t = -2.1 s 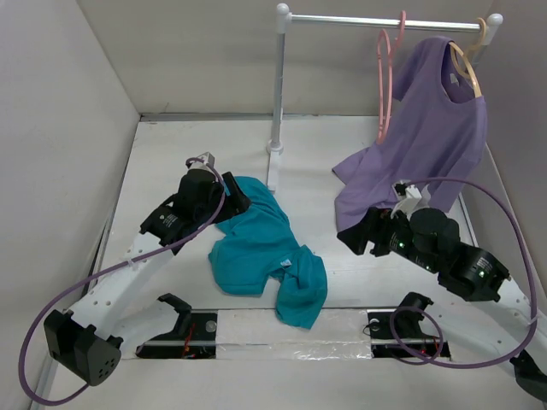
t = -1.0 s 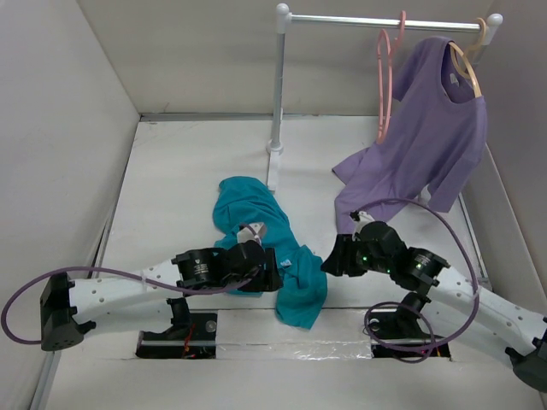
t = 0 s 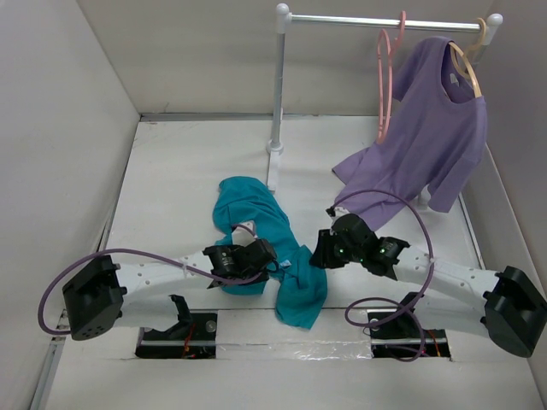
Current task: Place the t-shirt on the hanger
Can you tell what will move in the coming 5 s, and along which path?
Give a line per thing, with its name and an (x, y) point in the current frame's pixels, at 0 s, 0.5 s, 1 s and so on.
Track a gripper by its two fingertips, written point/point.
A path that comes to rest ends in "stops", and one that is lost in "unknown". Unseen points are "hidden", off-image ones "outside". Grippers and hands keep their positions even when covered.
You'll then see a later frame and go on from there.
teal t-shirt: (266, 252) (268, 248) (274, 241) (284, 242) (289, 246) (289, 245) (289, 245) (291, 243) stops
robot's left gripper: (256, 275)/(263, 273) (260, 259)/(260, 259) (250, 180)/(250, 180) (297, 211)/(297, 211) (299, 214)/(299, 214) (297, 213)/(297, 213) (293, 208)/(298, 209) (317, 247)/(317, 247) (282, 256)/(303, 258) (264, 262)/(284, 257) (248, 261)/(268, 254)
robot's right gripper: (310, 261)/(316, 260) (311, 261)/(311, 261) (322, 246)/(322, 246) (325, 259)/(344, 252) (296, 227)/(316, 218) (299, 220)/(308, 216) (307, 212)/(307, 212) (313, 204)/(313, 204) (322, 201)/(322, 201) (327, 201)/(327, 201) (328, 204)/(328, 204)

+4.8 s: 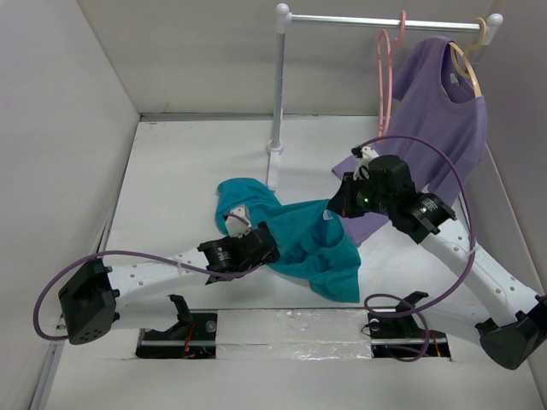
robot's left gripper: (253, 255)/(273, 248) (249, 260)/(263, 254) (260, 233)/(260, 233) (242, 141)/(244, 140) (248, 189)/(248, 189) (295, 225)/(303, 226) (301, 225)/(309, 227) (308, 224)/(308, 224) (290, 209)/(290, 209) (293, 216)/(293, 216) (299, 213)/(299, 213)
robot's right gripper: (327, 204)/(327, 204) (328, 204)/(328, 204) (331, 210)/(331, 210) (316, 238)/(316, 238) (316, 226)/(316, 226) (324, 221)/(324, 221) (326, 226)/(326, 226) (328, 226)/(328, 226) (327, 226)/(327, 226) (328, 211)/(346, 209) (381, 78)/(401, 84)

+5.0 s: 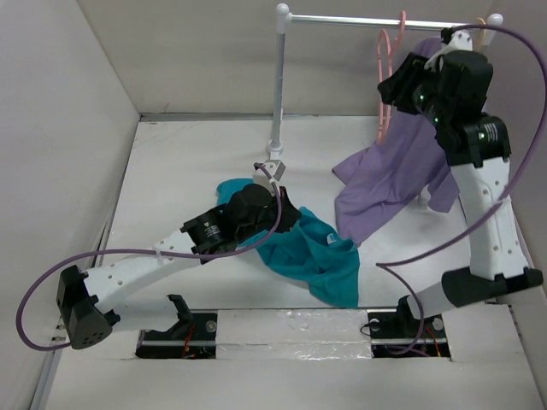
teal t-shirt: (291, 243) (291, 243) (292, 243) (293, 243) (297, 242) (293, 238) (288, 230) (287, 230) (286, 228) (284, 227) (279, 223)
pink plastic hanger: (387, 79) (387, 79) (387, 79) (387, 78) (389, 83) (367, 134) (367, 219) (366, 240) (360, 235) (351, 239) (322, 208)
robot's left gripper: (299, 213)/(299, 213) (297, 211)/(297, 211) (298, 209)/(298, 209) (297, 207)/(297, 207) (294, 198)/(294, 198) (289, 182)/(289, 182) (291, 170)/(291, 170) (290, 172)/(290, 172) (284, 171)/(284, 171) stops
robot's right gripper: (380, 83)/(396, 88) (387, 83)/(398, 86) (393, 83)/(399, 84) (394, 83)/(396, 83) (399, 86)/(401, 86) (385, 141)/(387, 141) (392, 238)/(393, 237) (387, 252)/(388, 252) (382, 239)/(383, 239) (373, 245)/(374, 244) (346, 210)/(347, 209)

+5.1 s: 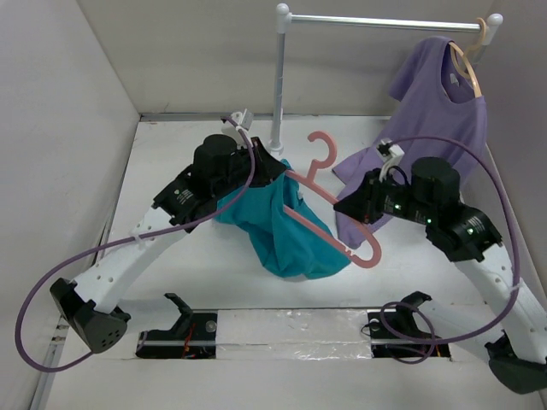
teal t-shirt: (278, 222) (260, 192) (241, 171) (254, 167) (251, 133) (259, 149) (267, 162) (258, 161) (252, 169) (250, 169) (246, 168)
pink plastic hanger: (315, 200) (292, 179) (292, 158) (268, 145) (261, 109) (274, 132) (283, 139) (264, 135) (246, 150) (247, 153) (245, 146)
robot's left gripper: (284, 166)/(284, 166) (253, 132)/(253, 132) (217, 82)/(217, 82) (256, 111)/(256, 111) (254, 118)/(269, 118) (215, 55)/(236, 45) (264, 100)/(285, 88) (272, 112)/(274, 110) (252, 128)/(254, 126) (256, 131)/(258, 130) (251, 129)/(252, 128)
robot's right gripper: (334, 204)/(335, 203) (304, 181)/(305, 181) (319, 172)/(321, 171) (284, 151)/(286, 151) (279, 126)/(281, 126) (294, 147)/(296, 146) (302, 151)/(304, 150) (276, 169)/(278, 168) (299, 180)/(301, 179) (282, 204)/(299, 192) (279, 213)/(279, 213)

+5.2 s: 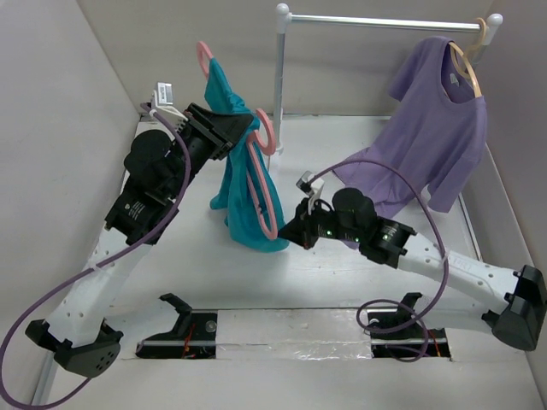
teal t-shirt: (244, 167) (251, 189) (258, 211) (264, 232) (267, 241) (267, 240) (267, 239) (267, 238) stops
pink plastic hanger: (244, 141) (249, 161) (254, 180) (259, 200) (261, 207) (262, 205) (265, 205) (268, 205) (275, 207) (282, 210) (285, 208)
robot's left gripper: (247, 116)/(249, 115) (250, 96)/(252, 95) (258, 140)/(260, 138) (263, 183)/(264, 181) (265, 188)/(266, 186) (265, 187)/(266, 186) (266, 188)/(267, 186) (254, 179)/(264, 171) (245, 166)/(255, 161) (245, 164)/(258, 161) (264, 172)/(268, 172)
robot's right gripper: (278, 232)/(278, 232) (287, 259)/(287, 259) (280, 247)/(280, 247) (277, 272)/(290, 263) (271, 258)/(275, 255) (268, 248)/(273, 246) (265, 247)/(273, 244) (277, 244)/(279, 244) (288, 246)/(289, 246) (289, 252)/(291, 252) (295, 245)/(297, 244)

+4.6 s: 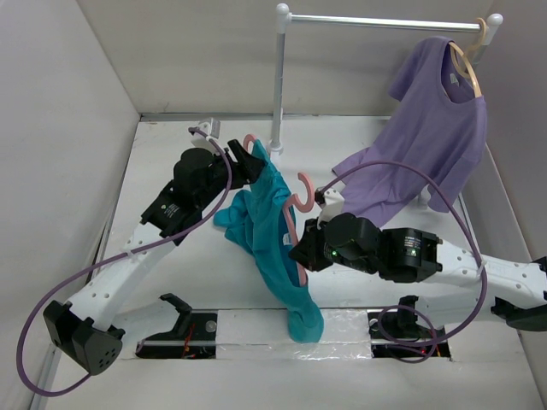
teal t-shirt: (269, 238) (271, 238) (273, 238) (274, 237) (274, 236) (297, 202) (319, 169) (350, 149) (369, 128) (370, 112) (368, 109)
pink plastic hanger: (283, 210) (286, 207) (288, 205) (288, 203) (288, 201) (323, 157) (359, 114) (394, 82) (413, 57) (412, 45) (407, 44)
robot's left gripper: (248, 165)/(262, 162) (265, 176)/(273, 176) (272, 182)/(280, 182) (272, 159)/(272, 159) (253, 141)/(253, 141) (238, 62)/(238, 62) (234, 123)/(235, 123) (234, 172)/(236, 172) (245, 183)/(246, 183) (255, 179)/(256, 179) (257, 178)/(259, 178)
robot's right gripper: (289, 252)/(291, 252) (297, 243)/(298, 243) (298, 244)/(299, 244) (298, 247)/(299, 247) (304, 249)/(306, 249) (307, 194)/(308, 193) (357, 164)/(359, 164) (390, 115)/(391, 116) (403, 91)/(405, 92) (389, 79)/(390, 80) (385, 80)/(386, 81)

